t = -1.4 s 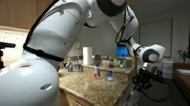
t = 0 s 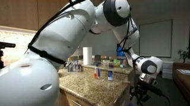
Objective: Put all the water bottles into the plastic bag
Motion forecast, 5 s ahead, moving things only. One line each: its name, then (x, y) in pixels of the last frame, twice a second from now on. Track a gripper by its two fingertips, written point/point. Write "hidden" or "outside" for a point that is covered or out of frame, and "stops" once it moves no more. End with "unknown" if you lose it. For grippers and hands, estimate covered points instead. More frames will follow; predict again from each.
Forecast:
gripper: (137, 104)/(131, 100) (140, 89)/(129, 85) (125, 64)/(117, 63) (114, 59)/(107, 59) (114, 62)/(107, 62) (114, 67)/(107, 66) (113, 67)/(109, 66) (112, 66)/(111, 66) (112, 66)/(110, 66) (114, 66)/(108, 65) (114, 67)/(107, 66)

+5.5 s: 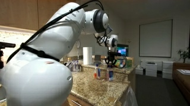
water bottle with blue label: (110, 74) (114, 71) (135, 70) (134, 82) (132, 94) hidden hidden hidden hidden hidden hidden
gripper: (111, 68)/(108, 67) (116, 65)/(113, 65) (137, 62)/(133, 62) (147, 74)/(142, 72) (138, 88)/(135, 85) (136, 95)/(132, 92) (139, 99)/(134, 95) (142, 91)/(132, 86) (131, 66)/(122, 64) (111, 58)/(104, 57) (101, 64)/(95, 62)

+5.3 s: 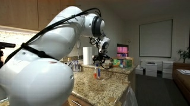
water bottle with orange and blue label: (97, 72) (97, 72) (105, 71) (113, 70) (135, 75) (142, 88) (134, 94) (129, 98) (131, 102) hidden hidden
gripper: (100, 66)/(94, 64) (100, 66)/(95, 65) (101, 66)/(98, 66) (114, 64)/(111, 64) (138, 67)/(134, 66) (149, 80)/(144, 78) (141, 85)/(137, 83) (133, 90)/(130, 88) (135, 94)/(131, 92) (140, 98)/(136, 96) (141, 97)/(133, 93)

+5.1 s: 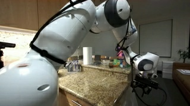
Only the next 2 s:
gripper: (142, 97)/(133, 92) (142, 80)/(131, 76) (132, 67)/(122, 65) (121, 64)/(111, 63) (119, 64)/(109, 64)

